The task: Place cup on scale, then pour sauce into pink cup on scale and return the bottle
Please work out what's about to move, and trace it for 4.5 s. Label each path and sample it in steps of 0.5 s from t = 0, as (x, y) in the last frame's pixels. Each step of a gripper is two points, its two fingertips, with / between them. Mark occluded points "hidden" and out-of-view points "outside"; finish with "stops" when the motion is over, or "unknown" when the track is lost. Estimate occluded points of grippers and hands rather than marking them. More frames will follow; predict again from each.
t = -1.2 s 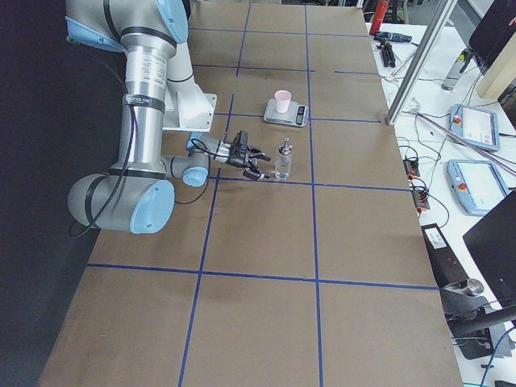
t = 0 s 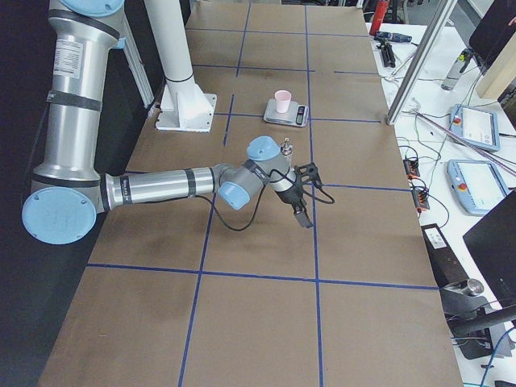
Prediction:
black robot gripper: (308, 227)/(309, 225) (291, 255)/(291, 253) (275, 281)/(275, 279) (274, 280)/(274, 278) (272, 279)/(272, 276) (270, 281)/(270, 279) (268, 286)/(268, 284) stops

